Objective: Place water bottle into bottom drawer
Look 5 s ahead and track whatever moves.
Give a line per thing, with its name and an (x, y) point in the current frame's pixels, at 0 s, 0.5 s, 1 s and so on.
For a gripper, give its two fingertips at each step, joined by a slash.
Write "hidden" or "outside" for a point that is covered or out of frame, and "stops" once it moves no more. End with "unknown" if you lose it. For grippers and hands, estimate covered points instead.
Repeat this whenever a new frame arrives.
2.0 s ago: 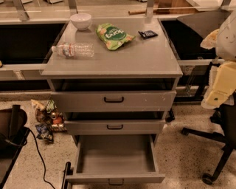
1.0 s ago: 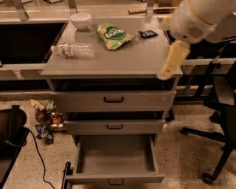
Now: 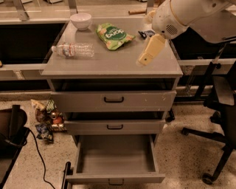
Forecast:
clear plastic water bottle: (73, 50) (73, 50) (73, 50) (73, 50) (73, 50) (73, 50) (73, 50) (73, 50) (73, 49) (72, 37) (73, 32)
robot gripper: (139, 64)/(145, 20) (123, 55)/(132, 15) (109, 49)/(117, 14) (100, 49)/(108, 15) (94, 52)/(101, 18) (85, 57)/(89, 24) (79, 61)/(84, 28) (76, 58)/(80, 36) (74, 53)/(77, 41) (76, 42)/(78, 29) (76, 38)/(79, 25)

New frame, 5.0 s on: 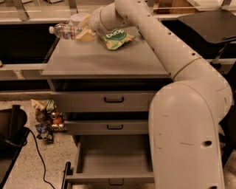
clear plastic water bottle: (73, 32) (69, 31) (66, 18) (61, 21) (68, 31) (71, 45) (80, 68) (93, 91) (101, 99) (108, 107) (119, 124)
robot gripper: (76, 38)/(79, 25) (73, 37)/(75, 22) (72, 27)/(73, 8) (67, 33)/(69, 11) (72, 42)/(75, 21) (76, 55)/(79, 35) (84, 76)/(88, 58) (94, 100)/(100, 84) (101, 107)/(107, 93) (107, 115)/(113, 101) (118, 130)/(124, 119)

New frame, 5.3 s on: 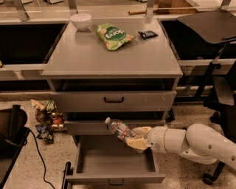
clear plastic water bottle: (126, 135) (126, 135) (128, 138) (131, 141) (132, 145) (133, 148) (133, 149) (132, 149) (131, 150) stops
robot gripper: (125, 140)/(132, 130) (125, 140)/(132, 131) (127, 142)/(133, 134) (129, 145)/(135, 138) (130, 149)/(136, 143) (131, 152)/(137, 146) (131, 152)/(137, 147) (131, 153)/(136, 147) (130, 153)/(136, 148) stops

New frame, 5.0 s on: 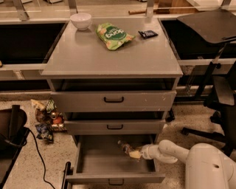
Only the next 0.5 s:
clear plastic water bottle: (129, 151) (131, 156)

